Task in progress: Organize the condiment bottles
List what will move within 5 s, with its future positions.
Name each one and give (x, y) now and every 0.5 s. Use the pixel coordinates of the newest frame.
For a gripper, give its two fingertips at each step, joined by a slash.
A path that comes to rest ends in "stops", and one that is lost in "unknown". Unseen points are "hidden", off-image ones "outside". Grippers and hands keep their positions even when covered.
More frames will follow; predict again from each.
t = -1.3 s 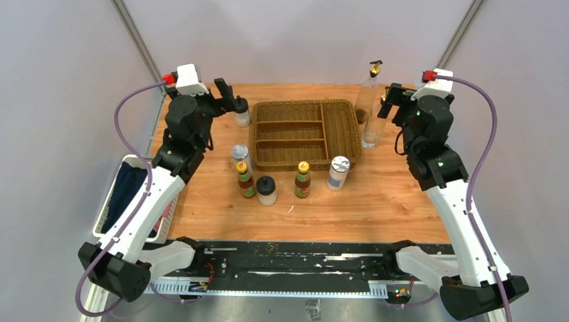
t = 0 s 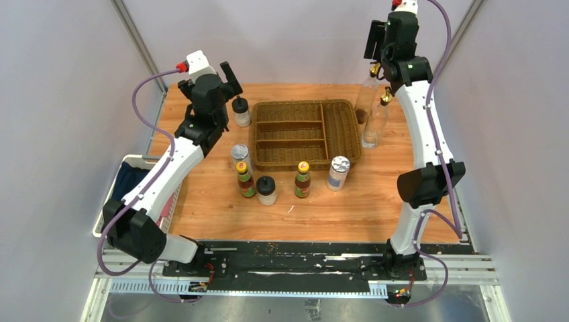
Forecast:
robot's left gripper: (202, 88)/(229, 76) (207, 88)/(233, 77) (208, 90)/(234, 79) (210, 93)/(235, 82) (211, 94)/(236, 84) (212, 93)/(237, 83) (212, 93)/(237, 83) (213, 97)/(238, 87) (216, 104)/(241, 93) stops
robot's right gripper: (373, 47)/(396, 50) (372, 55)/(393, 58) (370, 59)/(391, 61) (369, 62)/(389, 64) (367, 67)/(387, 69) (366, 65)/(386, 67) (373, 59)/(395, 61) (385, 79)/(409, 82) (377, 104)/(401, 106) (375, 112)/(398, 112) (374, 102)/(396, 103)

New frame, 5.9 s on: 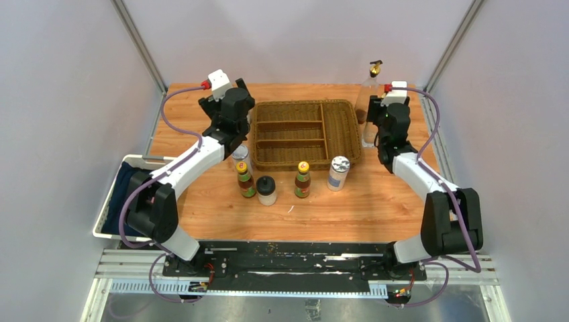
clear glass bottle with gold spout: (376, 122) (379, 120) (379, 119) (379, 119) (380, 117) (380, 112) (380, 105) (375, 100) (355, 99) (340, 104) (338, 100)
robot's right gripper: (375, 104)/(393, 105) (381, 101)/(388, 101) (380, 101)/(387, 101) (380, 100)/(387, 100) (380, 100)/(387, 100) (381, 91)/(388, 91) (383, 84)/(391, 84) (379, 78)/(387, 78) (353, 77)/(361, 75) (337, 83)/(344, 82) (335, 77)/(341, 76)

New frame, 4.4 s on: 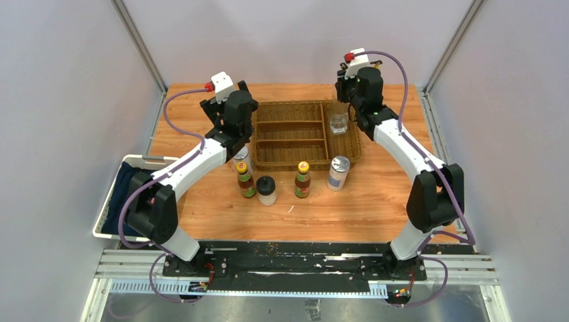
robot's right gripper: (338, 83)/(345, 82) (335, 77)/(342, 76) (332, 77)/(339, 76) (336, 74)/(342, 73) (337, 76)/(344, 76) (339, 76)/(345, 76) (335, 76)/(351, 76) (333, 75)/(352, 74) (332, 69)/(353, 67) (351, 81)/(375, 76) (371, 87)/(394, 83)

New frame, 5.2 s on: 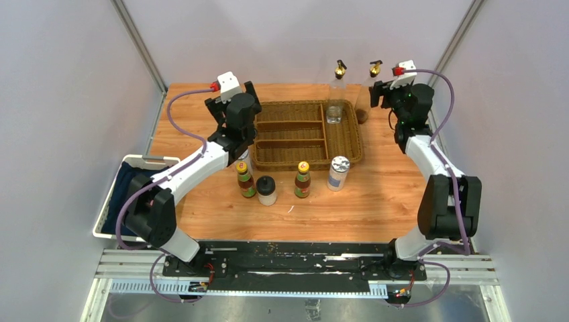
robot's right gripper: (370, 87)/(390, 82) (366, 77)/(383, 69) (377, 73)/(391, 64) (371, 80)/(382, 72) (370, 77)/(379, 70) (366, 77)/(375, 70) (361, 77)/(368, 71) (363, 76)/(367, 73) (361, 76)/(365, 72) (358, 76)/(364, 73) (363, 75)/(370, 73)

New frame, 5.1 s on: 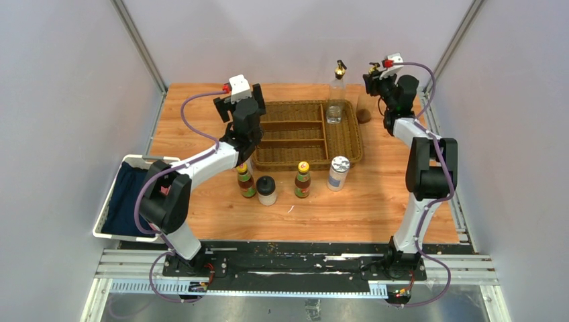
gold-spout glass bottle with brown sauce: (367, 96) (365, 96) (371, 93) (370, 96) (363, 104) (356, 111) (347, 116) (344, 119) (341, 121) stops
robot's left gripper: (224, 101)/(250, 92) (223, 101)/(248, 92) (223, 102)/(249, 93) (226, 103)/(253, 95) (225, 112)/(253, 105) (225, 115)/(253, 107) (223, 116)/(251, 108) (225, 115)/(252, 107) stops
robot's right gripper: (363, 75)/(370, 73) (361, 74)/(368, 72) (368, 68)/(376, 66) (376, 70)/(384, 69) (363, 82)/(372, 81) (354, 90)/(363, 89) (345, 91)/(354, 90) (342, 96)/(350, 95) (340, 97)/(348, 97) stops

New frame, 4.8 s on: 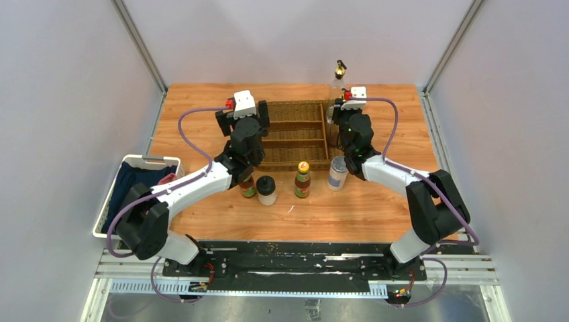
robot's left gripper: (227, 113)/(255, 106) (228, 113)/(255, 107) (229, 114)/(256, 108) (229, 114)/(256, 108) (230, 111)/(257, 105) (235, 106)/(264, 103) (264, 91)/(292, 102) (303, 108)/(321, 130) (319, 128)/(331, 153) (331, 138)/(338, 165) (334, 149)/(339, 176)
robot's right gripper: (338, 98)/(346, 98) (337, 100)/(345, 99) (337, 100)/(345, 100) (331, 100)/(350, 99) (330, 97)/(351, 96) (331, 91)/(353, 90) (343, 79)/(368, 79) (363, 81)/(390, 84) (392, 89)/(420, 99) (437, 93)/(462, 113) (441, 98)/(465, 118)

